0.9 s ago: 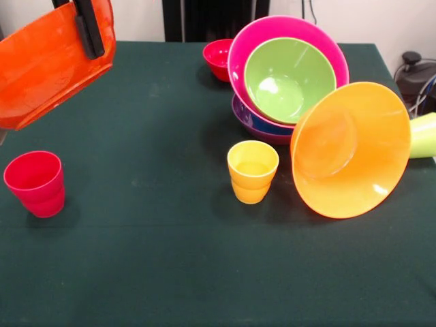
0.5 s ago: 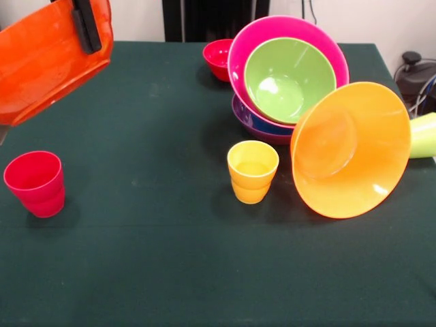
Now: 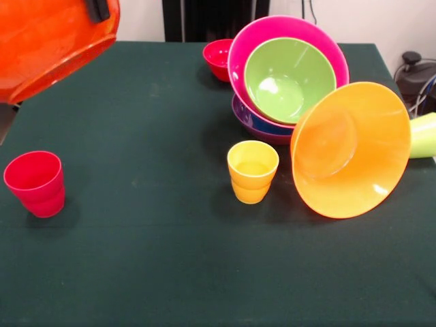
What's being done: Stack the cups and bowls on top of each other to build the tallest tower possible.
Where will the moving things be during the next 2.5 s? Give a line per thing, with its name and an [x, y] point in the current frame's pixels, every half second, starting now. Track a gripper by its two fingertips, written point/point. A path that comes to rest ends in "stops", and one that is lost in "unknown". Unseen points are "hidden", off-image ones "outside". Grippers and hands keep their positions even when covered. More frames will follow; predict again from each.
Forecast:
red-orange bowl: [41, 31] [86, 15] [129, 12] [160, 25] [190, 40] [201, 45]
gripper: [94, 15]/[94, 15] outside outside [259, 0]/[259, 0] [274, 22]/[274, 22] [278, 33]/[278, 33]

